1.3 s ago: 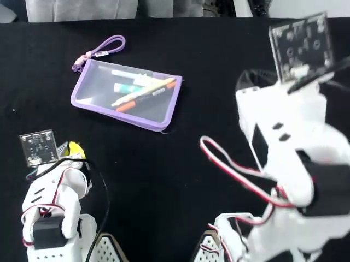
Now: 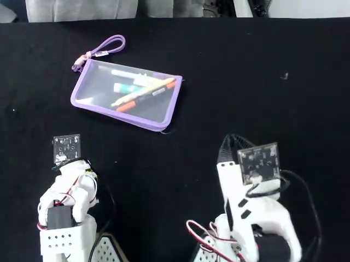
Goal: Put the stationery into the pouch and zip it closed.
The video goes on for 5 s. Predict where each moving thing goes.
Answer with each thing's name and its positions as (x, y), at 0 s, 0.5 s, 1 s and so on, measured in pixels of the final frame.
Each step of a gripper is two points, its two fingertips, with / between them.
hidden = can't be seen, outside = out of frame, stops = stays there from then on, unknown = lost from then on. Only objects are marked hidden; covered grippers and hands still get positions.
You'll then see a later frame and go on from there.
right gripper: (233, 134)/(227, 135) (231, 144)/(226, 145) (229, 153)/(224, 154) (227, 162)/(223, 163) stops

